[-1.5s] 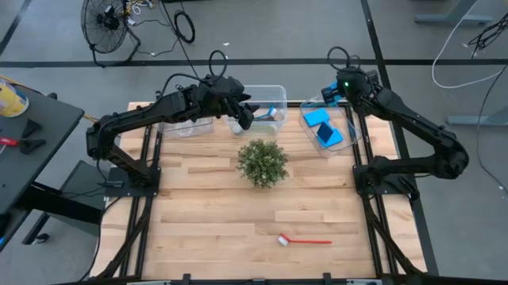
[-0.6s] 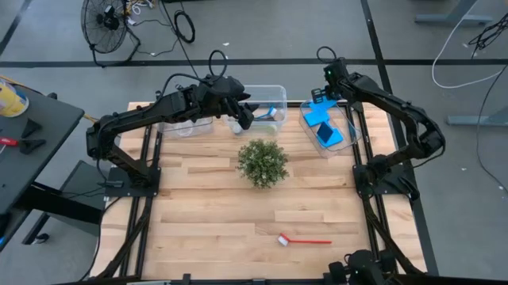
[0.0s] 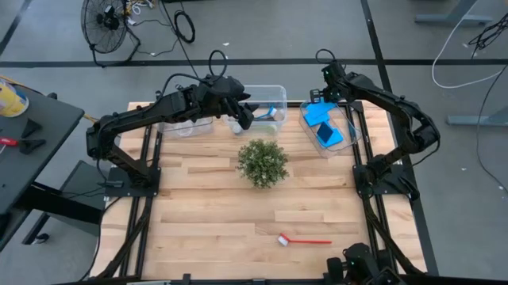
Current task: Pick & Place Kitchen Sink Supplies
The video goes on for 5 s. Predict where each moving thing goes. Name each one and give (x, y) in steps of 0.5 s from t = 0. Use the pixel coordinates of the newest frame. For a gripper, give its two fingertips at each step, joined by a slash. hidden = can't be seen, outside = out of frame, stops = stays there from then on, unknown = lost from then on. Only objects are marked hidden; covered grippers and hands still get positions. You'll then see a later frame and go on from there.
robot's left gripper: (249, 96)/(258, 106) (249, 96)/(258, 106) (249, 96)/(258, 106) (249, 95)/(258, 105) (249, 95)/(258, 105) (253, 103)/(261, 113) (260, 122)/(266, 132) (260, 155)/(264, 167) (248, 183)/(250, 197) (246, 191)/(247, 206) (246, 185)/(249, 201)
robot's right gripper: (327, 97)/(327, 97) (324, 96)/(328, 96) (321, 97)/(329, 96) (321, 93)/(328, 91) (312, 118)/(315, 115) (310, 145)/(311, 139) (311, 158)/(311, 150) (312, 168)/(311, 161) (311, 200)/(310, 193) (311, 230)/(307, 222) (310, 244)/(306, 236)

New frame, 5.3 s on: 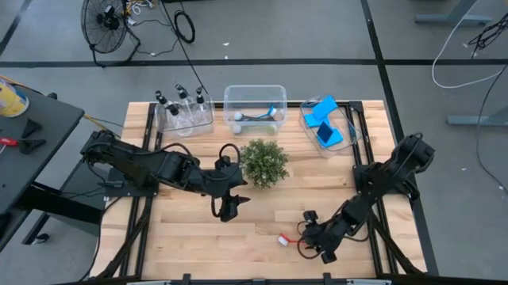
red dish brush: (303, 241) (303, 241) (304, 245) (300, 219) (296, 194) (290, 162) (284, 126) (273, 105) (260, 93) (259, 96) (258, 99)
robot's left gripper: (247, 183)/(249, 198) (247, 183)/(249, 198) (247, 183)/(250, 198) (249, 175)/(251, 185) (237, 161)/(237, 162) (222, 145)/(222, 145) (207, 132)/(207, 132) (197, 118)/(197, 118) (196, 114)/(196, 114) stops
robot's right gripper: (306, 248)/(303, 240) (304, 246)/(301, 239) (304, 245)/(304, 244) (305, 233)/(305, 232) (301, 200)/(301, 200) (286, 159)/(286, 159) (282, 124)/(282, 123) (271, 105)/(271, 104) (259, 96)/(259, 95) (256, 101)/(256, 101) (256, 103)/(256, 102)

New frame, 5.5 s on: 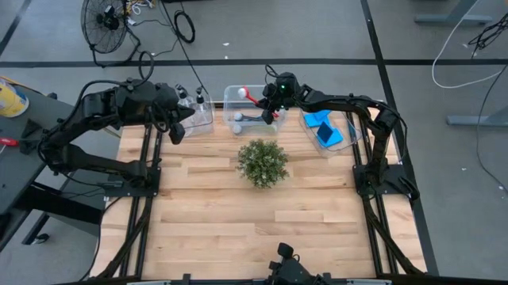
red dish brush: (257, 103) (256, 109) (255, 114) stops
robot's left gripper: (195, 111)/(195, 112) (195, 112)/(195, 112) (195, 112)/(195, 112) (195, 112)/(195, 112) (212, 116)/(213, 116) (219, 113)/(219, 113) stops
robot's right gripper: (257, 106)/(257, 105) (256, 107)/(258, 103) (253, 108)/(255, 103) (264, 110)/(264, 110) (279, 122)/(279, 122) (284, 133)/(284, 133) (290, 144)/(290, 144) (294, 161)/(294, 161) (307, 167)/(307, 167) (311, 168)/(311, 168) (314, 169)/(314, 169)

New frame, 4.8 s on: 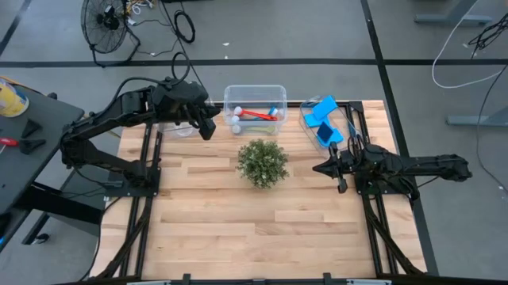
robot's left gripper: (220, 111)/(220, 111) (220, 111)/(220, 111) (220, 111)/(220, 111) (220, 111)/(220, 111) (220, 110)/(220, 111) (221, 113)/(221, 113) (210, 130)/(210, 130) (189, 139)/(189, 139) (177, 145)/(177, 145) (180, 149)/(180, 150) (185, 150)/(185, 150)

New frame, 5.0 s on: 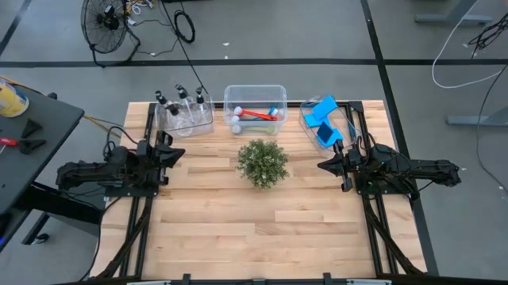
robot's left gripper: (185, 150)/(185, 150) (195, 157)/(195, 157) (198, 161)/(198, 161) stops

